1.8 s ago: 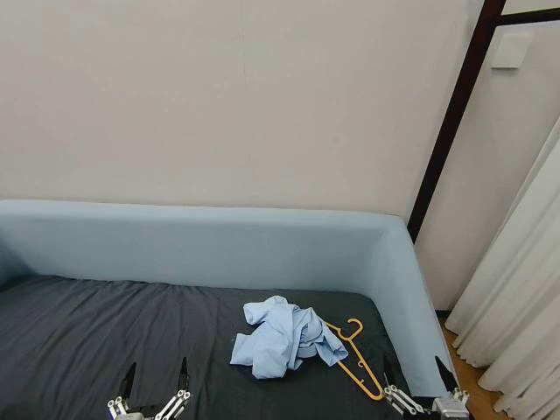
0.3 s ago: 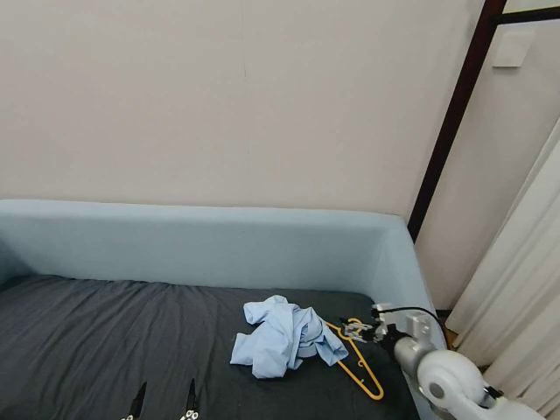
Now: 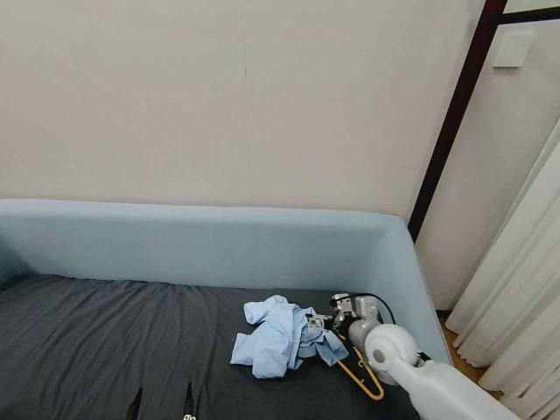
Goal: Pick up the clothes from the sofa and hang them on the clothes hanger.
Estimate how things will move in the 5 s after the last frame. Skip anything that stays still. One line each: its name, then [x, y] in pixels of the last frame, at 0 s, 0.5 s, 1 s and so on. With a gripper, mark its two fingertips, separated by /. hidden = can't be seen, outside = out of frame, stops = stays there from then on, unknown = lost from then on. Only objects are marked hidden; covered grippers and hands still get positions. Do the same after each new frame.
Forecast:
light blue shirt: [287, 337] [287, 337] [287, 337] [286, 329] [287, 310] [297, 244] [294, 225] [294, 258] [278, 319] [272, 332] [267, 334]
robot's left gripper: [142, 392]/[187, 386] [141, 395]/[186, 388] [138, 395]/[183, 386] [136, 397]/[181, 389] [132, 393]/[178, 383] [128, 380]/[174, 371] [124, 376]/[171, 368] [123, 379]/[170, 371] [119, 390]/[166, 381] [118, 403]/[166, 393] [117, 411]/[166, 401]
robot's right gripper: [334, 312]/[307, 314] [322, 322]/[298, 324] [310, 327]/[299, 328] [304, 326]/[304, 326] [302, 258]/[302, 258] [305, 151]/[305, 151] [314, 82]/[314, 82] [292, 115]/[292, 115] [287, 287]/[287, 287] [215, 282]/[215, 282] [195, 306]/[189, 310]

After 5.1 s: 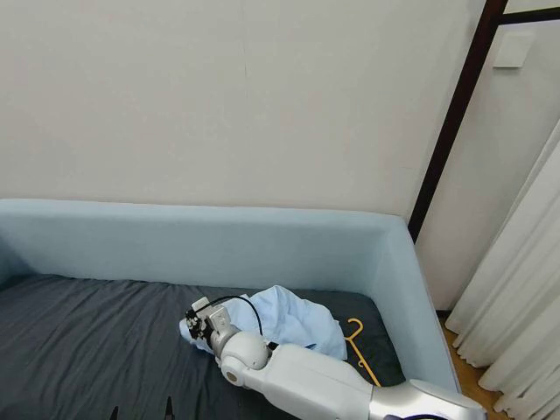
light blue shirt: [266, 335] [266, 336] [266, 336] [266, 336] [266, 336] [265, 335] [262, 331] [259, 326] [263, 347] [266, 365] [268, 366]
robot's left gripper: [118, 411]/[167, 401] [122, 405]/[170, 397] [123, 404]/[170, 396] [123, 415]/[170, 408] [120, 416]/[168, 409] [120, 413]/[168, 406] [121, 407]/[168, 400] [119, 399]/[166, 392] [117, 409]/[166, 401] [117, 415]/[165, 407] [144, 356]/[179, 371]
robot's right gripper: [196, 309]/[188, 314] [267, 291]/[246, 308] [324, 340]/[303, 365] [293, 363]/[275, 391] [285, 369]/[276, 384] [275, 375]/[275, 375] [267, 346]/[267, 346] [274, 282]/[274, 283] [274, 304]/[274, 304] [240, 358]/[240, 358] [253, 339]/[253, 339]

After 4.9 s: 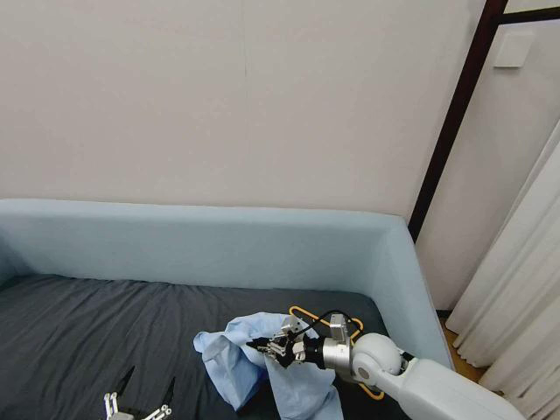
light blue shirt: [268, 366] [268, 365] [267, 364] [268, 363] [269, 363] [270, 362] [261, 347] [255, 338] stops
robot's left gripper: [135, 369]/[173, 378] [163, 344]/[188, 369] [197, 337]/[215, 367] [209, 338]/[220, 357] [214, 344]/[215, 347] [210, 335]/[210, 335] [209, 268]/[209, 268] [199, 253]/[199, 253] [196, 249]/[196, 249] [202, 257]/[202, 257] [205, 258]/[205, 258]
robot's right gripper: [250, 342]/[250, 343] [247, 341]/[247, 341] [249, 345]/[249, 345] [248, 340]/[248, 340] [249, 342]/[249, 342] [251, 324]/[251, 325] [288, 292]/[275, 304] [285, 313]/[263, 339] [244, 358]/[222, 392] [202, 394]/outside [215, 362]/[183, 385]

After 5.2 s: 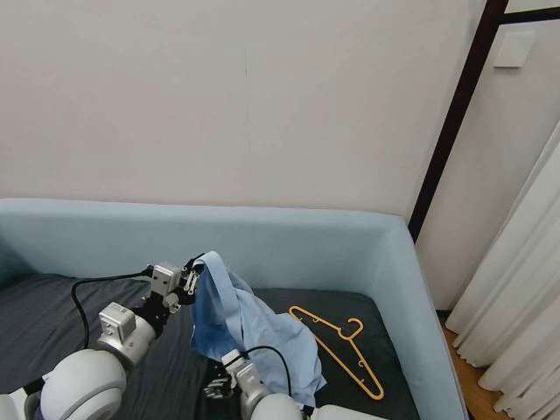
light blue shirt: [255, 334] [253, 334] [256, 336] [256, 338] [256, 340] [254, 339] [249, 331] [243, 314] [233, 268] [219, 225] [238, 253]
robot's left gripper: [204, 256]/[204, 257] [201, 258]/[202, 258] [197, 262]/[197, 262] [196, 269]/[197, 269] [191, 282]/[192, 282] [187, 278]/[187, 279] [182, 274]/[182, 274] [178, 245]/[178, 245] [162, 190]/[163, 190] [147, 152]/[147, 152] [158, 169]/[159, 169]
robot's right gripper: [238, 355]/[208, 375] [274, 348]/[243, 363] [288, 351]/[256, 362] [298, 348]/[266, 357] [302, 338]/[277, 345] [287, 343]/[279, 345] [268, 322]/[268, 322] [270, 273]/[270, 273] [265, 187]/[265, 187] [259, 170]/[259, 170] [293, 177]/[293, 177]

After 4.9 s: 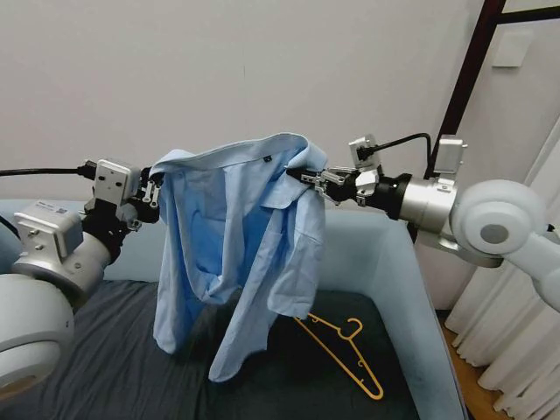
light blue shirt: [236, 245] [243, 286] [249, 327] [254, 360] [255, 361] [255, 363] [255, 363] [255, 363] [254, 363] [252, 362] [249, 360]
robot's left gripper: [161, 167]/[161, 167] [162, 225]/[162, 225] [205, 284]/[206, 284] [212, 293]/[213, 293] [210, 296]/[211, 296] [209, 295]/[210, 295] [209, 297]/[209, 297] [209, 296]/[209, 296] [208, 297]/[208, 297] [202, 292]/[202, 292] [192, 284]/[192, 284]
robot's right gripper: [292, 172]/[292, 172] [277, 243]/[277, 243] [268, 309]/[268, 309] [288, 296]/[284, 301] [328, 283]/[311, 296] [330, 297]/[306, 308] [315, 337]/[292, 355] [306, 338]/[288, 351] [305, 341]/[300, 345] [305, 316]/[305, 316] [296, 295]/[296, 295]

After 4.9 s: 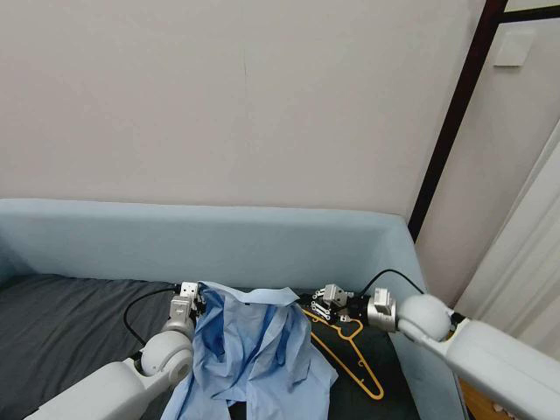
orange plastic clothes hanger: [338, 351] [338, 351] [338, 351] [338, 351] [338, 351] [338, 351] [338, 351] [339, 352] [348, 325] [351, 302] [325, 321]
robot's left gripper: [195, 287]/[195, 287] [189, 283]/[190, 283] [195, 289]/[196, 289] [202, 292]/[202, 292] [206, 293]/[206, 293] [208, 293]/[209, 293] [206, 294]/[206, 294] [207, 295]/[207, 295] [206, 295]/[207, 295] [208, 289]/[208, 289] [209, 282]/[210, 282]
robot's right gripper: [294, 298]/[294, 298] [300, 300]/[300, 300] [309, 304]/[309, 304] [332, 309]/[329, 320] [373, 323]/[353, 333] [371, 339]/[349, 347] [361, 346]/[348, 352] [358, 351]/[356, 351] [366, 332]/[365, 332] [377, 294]/[375, 295] [357, 321]/[356, 322]

